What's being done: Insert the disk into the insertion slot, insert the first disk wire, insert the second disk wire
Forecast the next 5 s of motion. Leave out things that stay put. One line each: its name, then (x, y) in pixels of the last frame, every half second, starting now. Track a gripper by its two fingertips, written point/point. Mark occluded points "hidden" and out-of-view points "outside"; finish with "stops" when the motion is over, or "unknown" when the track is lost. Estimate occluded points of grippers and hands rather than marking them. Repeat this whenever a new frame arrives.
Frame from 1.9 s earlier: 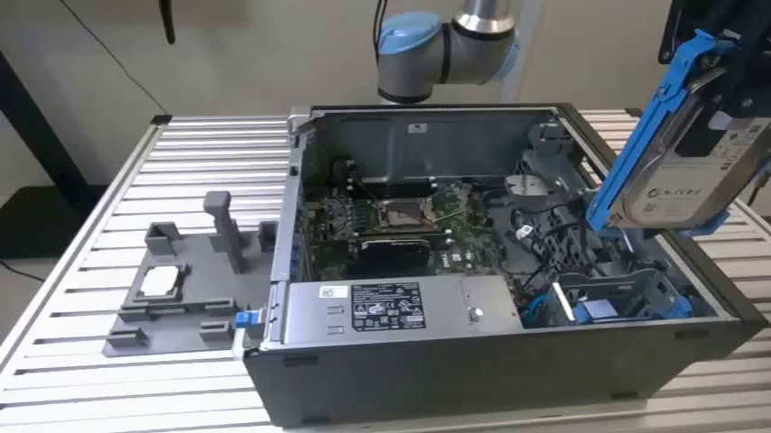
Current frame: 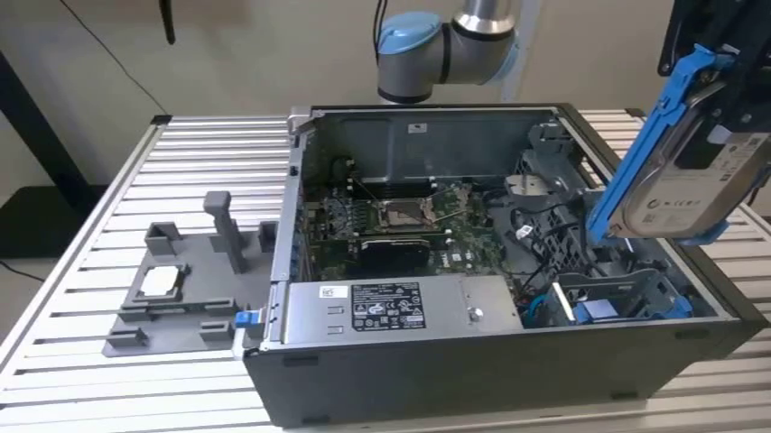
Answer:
hard disk in blue caddy: (704, 155) (699, 165) (695, 176) (689, 184) (684, 193) (678, 202) (673, 208) (669, 213) (664, 219) (659, 225) (657, 227)
gripper: (667, 145)/(686, 163) (664, 156)/(682, 174) (660, 165)/(678, 183) (655, 174)/(672, 193) (650, 184)/(667, 202) (646, 191)/(662, 210) (642, 198)/(659, 217) (638, 206)/(654, 225) (633, 213)/(649, 231) (629, 214)/(645, 233) (626, 214)/(641, 232)

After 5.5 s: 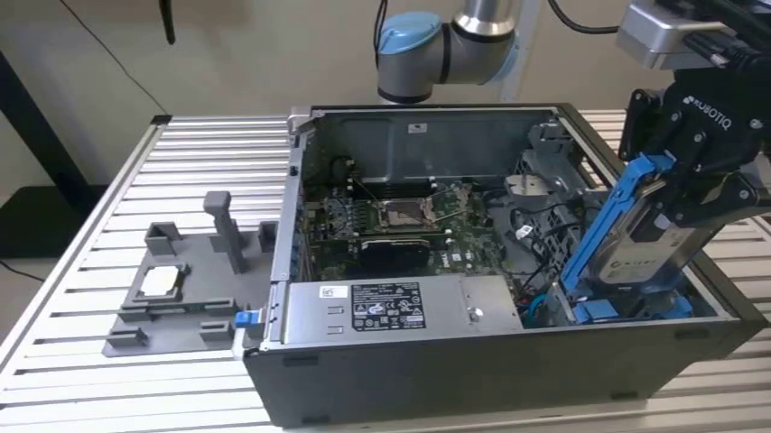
hard disk in blue caddy: (654, 230) (651, 235) (649, 241) (645, 247) (641, 253) (611, 299) (601, 314) stops
gripper: (626, 217)/(640, 236) (625, 222)/(638, 241) (621, 228)/(633, 247) (616, 235)/(629, 254) (612, 241)/(624, 260) (612, 240)/(625, 261) (615, 230)/(632, 255) (615, 229)/(632, 255) (624, 228)/(642, 254) (638, 226)/(657, 252) (641, 222)/(661, 247)

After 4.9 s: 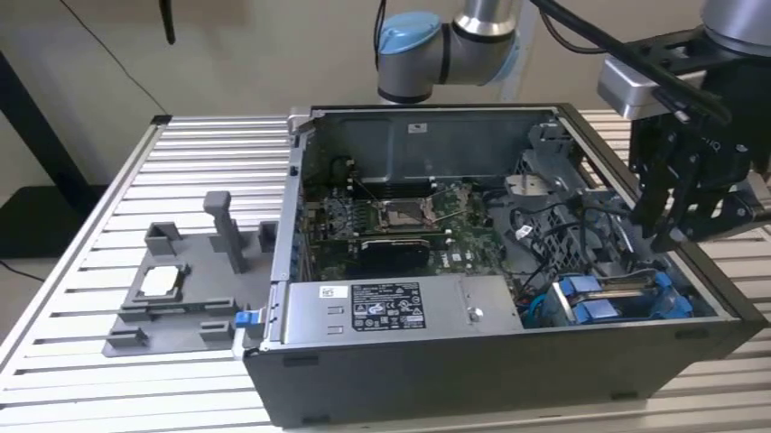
gripper: (641, 223)/(660, 248) (642, 218)/(662, 242) (643, 215)/(665, 239) (640, 213)/(663, 236) (638, 212)/(662, 234) (637, 212)/(661, 235) (642, 219)/(655, 231) (645, 221)/(652, 228) (644, 223)/(651, 230) (641, 227)/(648, 234) (639, 230)/(646, 237)

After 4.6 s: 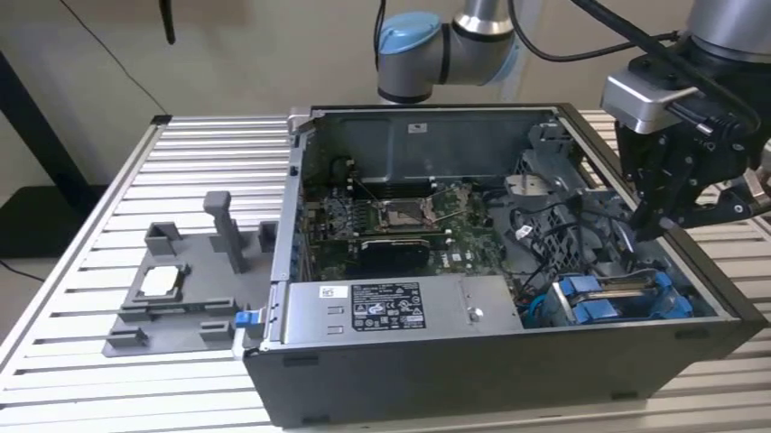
gripper: (640, 227)/(648, 234) (639, 231)/(647, 238) (641, 234)/(649, 241) (643, 236)/(651, 243) (642, 238)/(650, 245) (642, 242)/(649, 249) (638, 246)/(645, 253) (635, 249)/(641, 256) (631, 249)/(637, 256) (631, 252)/(637, 259) (634, 257)/(640, 264)

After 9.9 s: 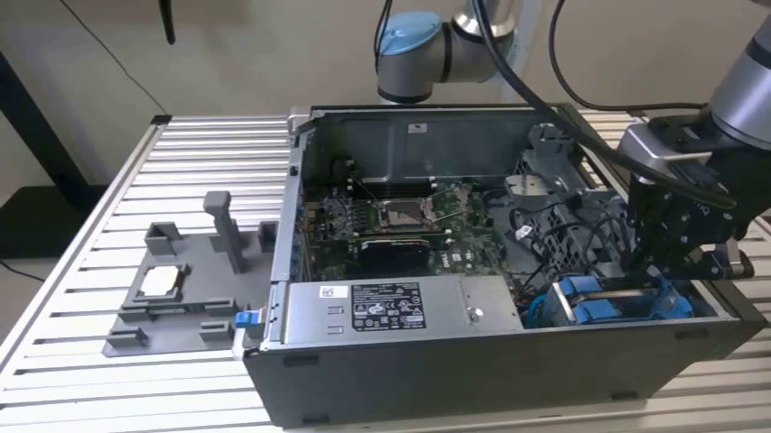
gripper: (631, 273)/(636, 280) (631, 265)/(640, 279) (637, 257)/(646, 271) (644, 246)/(654, 261) (651, 237)/(661, 251) (658, 227)/(669, 241) (651, 216)/(661, 229) (641, 203)/(651, 216) (634, 194)/(643, 206) (625, 193)/(634, 205) (614, 190)/(623, 203)

